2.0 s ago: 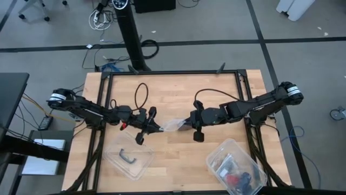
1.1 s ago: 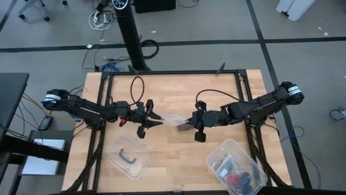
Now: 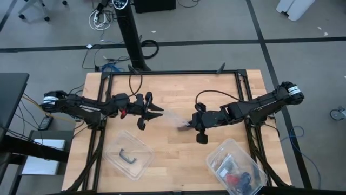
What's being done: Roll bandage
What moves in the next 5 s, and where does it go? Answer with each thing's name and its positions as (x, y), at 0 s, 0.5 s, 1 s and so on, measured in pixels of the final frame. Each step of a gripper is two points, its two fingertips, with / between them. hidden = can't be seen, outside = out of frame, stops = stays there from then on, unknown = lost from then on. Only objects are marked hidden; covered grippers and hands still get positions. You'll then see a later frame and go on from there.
clear plastic zip bag: (175, 119) (174, 122) (174, 123) (175, 123) (176, 124) (177, 125) (180, 127) (179, 125) (169, 123) (165, 123) (162, 123)
robot's left gripper: (163, 111)/(162, 115) (161, 114)/(158, 119) (169, 114)/(167, 119) (167, 119)/(164, 124) (169, 117)/(167, 121) (172, 124)/(172, 124) (178, 126)/(178, 126) (175, 122)/(175, 122) (161, 121)/(161, 121) (154, 121)/(154, 121) (153, 122)/(153, 122)
robot's right gripper: (187, 126)/(187, 125) (188, 127)/(188, 127) (189, 127)/(189, 126) (189, 127)/(189, 126) (189, 127)/(189, 126) (185, 126)/(185, 125) (184, 128)/(184, 127) (184, 128)/(184, 126) (187, 130)/(187, 124) (183, 131)/(182, 123) (181, 130)/(180, 121)

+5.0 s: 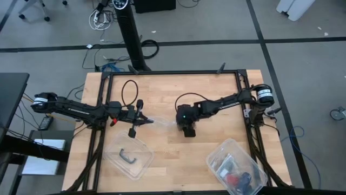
clear plastic zip bag: (162, 123) (163, 124) (163, 124) (162, 124) (161, 125) (160, 123) (161, 124) (161, 130) (162, 132) stops
brown bandage roll: (185, 127) (186, 128) (186, 128) (182, 129) (182, 129) hidden hidden (164, 121) (160, 122) (157, 123) (156, 124)
robot's left gripper: (153, 122)/(153, 122) (153, 122)/(153, 122) (153, 122)/(153, 122) (153, 122)/(153, 122) (153, 122)/(153, 122) (153, 122)/(153, 122) (153, 122)/(153, 122) (153, 130)/(153, 130) stops
robot's right gripper: (181, 130)/(180, 121) (182, 133)/(181, 127) (182, 131)/(182, 131) (184, 124)/(184, 123) (179, 131)/(179, 121) (178, 133)/(178, 123) (180, 132)/(180, 130) (161, 118)/(161, 116) (156, 123)/(156, 120) (155, 124)/(155, 122) (153, 123)/(153, 121)

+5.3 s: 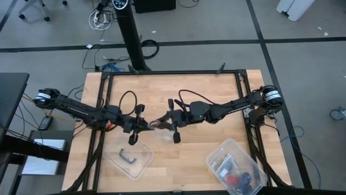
clear plastic zip bag: (162, 133) (156, 125) (151, 116) (152, 117) (154, 119) (158, 122) (160, 122) (160, 123) (160, 124) stops
brown bandage roll: (155, 124) (154, 127) (152, 131) (155, 124) (158, 120) (161, 123) (163, 123) (164, 122) (164, 123) (163, 125) (162, 127)
robot's left gripper: (154, 130)/(154, 130) (155, 127)/(155, 127) (155, 125)/(155, 125) stops
robot's right gripper: (154, 124)/(153, 122) (154, 128)/(154, 126) (150, 131)/(150, 128) (150, 128)/(150, 126) (158, 119)/(158, 116) (161, 125)/(161, 123) (162, 123)/(162, 120) (164, 130)/(164, 117) (167, 125)/(167, 119) (173, 125)/(173, 114) (175, 139)/(175, 129)

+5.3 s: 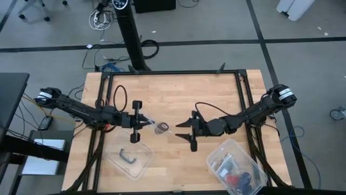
clear plastic zip bag: (159, 127) (159, 125) (160, 123) (161, 122) (162, 122) (163, 122) (164, 123) (171, 125) (175, 123) (171, 128) (170, 124)
brown bandage roll: (162, 128) (161, 126) (163, 125) (163, 123) (163, 124) (163, 124) (161, 126) (171, 130) (175, 125) (171, 132) (170, 127)
robot's left gripper: (154, 123)/(154, 123) (153, 122)/(153, 122) (154, 119)/(154, 119) (155, 119)/(155, 119) (157, 120)/(157, 120) (160, 120)/(160, 120) (157, 121)/(157, 121) (157, 122)/(157, 125) (158, 117)/(158, 122) (169, 117)/(168, 122) (177, 116)/(177, 121)
robot's right gripper: (175, 134)/(176, 126) (174, 133)/(174, 126) (174, 132)/(174, 125) (174, 128)/(174, 128) (182, 121)/(182, 120) (175, 123)/(175, 123) (179, 120)/(179, 120) (182, 123)/(182, 123) (185, 120)/(185, 120) (180, 121)/(180, 121) (179, 122)/(179, 122)

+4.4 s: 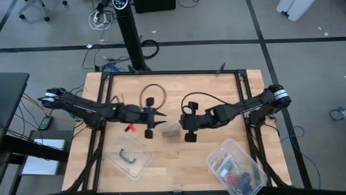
brown bandage roll: (171, 133) (170, 127) (170, 128) (170, 128) (166, 127) (168, 128) (169, 129) (168, 129) (167, 129) (167, 132) (167, 136)
robot's left gripper: (166, 116)/(165, 122) (177, 115)/(177, 121) (177, 117)/(177, 121) (176, 120)/(176, 120) (172, 120)/(172, 120) (174, 122)/(174, 122) (175, 122)/(175, 122) (175, 122)/(175, 122) (173, 122)/(173, 122) (173, 124)/(173, 124) (172, 130)/(172, 131)
robot's right gripper: (180, 122)/(180, 122) (179, 122)/(179, 122) (179, 122)/(179, 122) (179, 122)/(179, 122) (183, 121)/(183, 121) (178, 124)/(179, 120) (177, 124)/(177, 123) (178, 122)/(178, 122) (180, 124)/(180, 123) (180, 131)/(180, 130) (178, 134)/(178, 130)

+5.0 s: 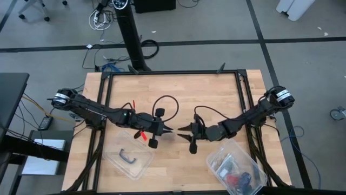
clear plastic zip bag: (167, 134) (169, 134) (169, 134) (167, 133) (165, 132) (166, 132) (166, 132) (166, 132) (163, 133) (161, 135) (159, 135)
brown bandage roll: (167, 136) (169, 136) (170, 136) (166, 135) (164, 134) (165, 134) (166, 134) (167, 134) (163, 135) (160, 137) (158, 138)
robot's left gripper: (172, 130)/(172, 131) (173, 131)/(173, 131) (174, 131)/(174, 131) (175, 129)/(174, 131) (172, 128)/(172, 128) (172, 129)/(172, 129) (173, 128)/(173, 129) (172, 128)/(172, 128) (171, 134)/(170, 135) (170, 124)/(169, 131) (170, 132)/(169, 139)
robot's right gripper: (178, 134)/(178, 130) (176, 133)/(177, 128) (176, 130)/(176, 130) (176, 130)/(176, 130) (176, 130)/(176, 130) (176, 132)/(177, 128) (175, 128)/(175, 128) (176, 128)/(176, 128) (178, 129)/(178, 128) (183, 129)/(183, 125) (183, 130)/(183, 126)

